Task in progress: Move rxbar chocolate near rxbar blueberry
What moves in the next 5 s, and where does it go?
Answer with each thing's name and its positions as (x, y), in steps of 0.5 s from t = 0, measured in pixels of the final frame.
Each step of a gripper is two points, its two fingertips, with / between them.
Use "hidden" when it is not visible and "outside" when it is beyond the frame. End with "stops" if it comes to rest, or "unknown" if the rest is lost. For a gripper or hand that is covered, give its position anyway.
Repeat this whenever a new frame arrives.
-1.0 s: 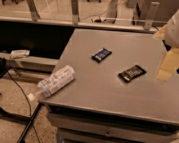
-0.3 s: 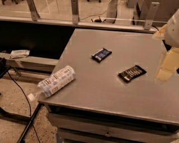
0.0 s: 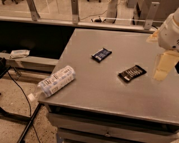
black chocolate rxbar: (132, 73) (132, 73) (132, 73) (132, 74) (133, 75) (132, 69) (132, 62) (128, 47) (119, 38) (113, 42) (109, 49)
robot gripper: (157, 82)/(147, 41) (148, 84)/(137, 47) (141, 86)/(128, 54) (136, 83)/(128, 64) (134, 80)/(131, 70) (134, 73)/(130, 63) (133, 66)/(130, 57) (128, 51)/(126, 42) (119, 43)/(118, 34) (113, 45)/(114, 35) (110, 50)/(114, 34)

